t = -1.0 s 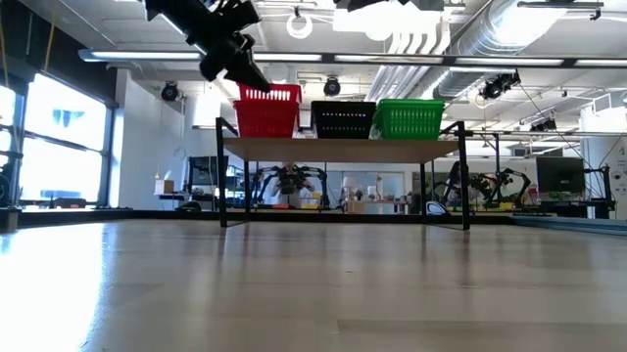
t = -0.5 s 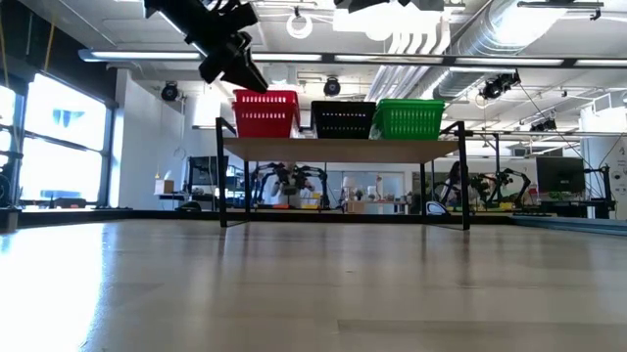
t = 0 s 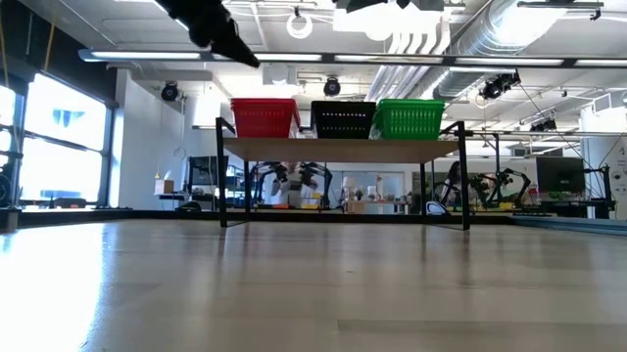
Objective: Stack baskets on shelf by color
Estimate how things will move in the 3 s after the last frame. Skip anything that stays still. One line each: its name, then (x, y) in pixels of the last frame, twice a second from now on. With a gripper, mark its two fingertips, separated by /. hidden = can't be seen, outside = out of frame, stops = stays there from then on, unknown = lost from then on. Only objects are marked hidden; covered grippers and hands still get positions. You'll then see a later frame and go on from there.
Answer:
robot's left gripper: (259, 67)/(259, 70) (241, 21)/(240, 11) (189, 32)/(182, 18) (158, 66)/(147, 52) (148, 93)/(138, 83) stops
robot's right gripper: (334, 0)/(345, 9) outside/(339, 1) (314, 30)/(326, 41) (314, 15)/(327, 30) outside/(401, 4) (451, 35)/(454, 49) (472, 80)/(470, 94)

